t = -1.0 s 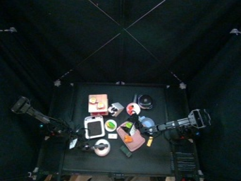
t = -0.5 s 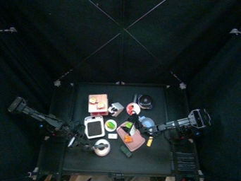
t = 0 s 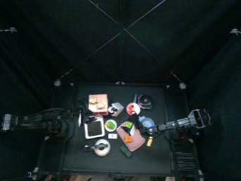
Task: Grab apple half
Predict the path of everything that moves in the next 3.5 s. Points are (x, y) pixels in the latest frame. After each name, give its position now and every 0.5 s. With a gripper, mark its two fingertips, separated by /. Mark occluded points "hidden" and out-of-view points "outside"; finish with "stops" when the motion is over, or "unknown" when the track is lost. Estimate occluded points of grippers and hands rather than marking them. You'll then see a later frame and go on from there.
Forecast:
left gripper: (95, 119)/(94, 113) (96, 101)/(93, 97) (96, 101)/(93, 96) (96, 102)/(94, 96) (98, 103)/(95, 96) (98, 103)/(97, 97) (97, 103)/(96, 98) (96, 103)/(94, 98)

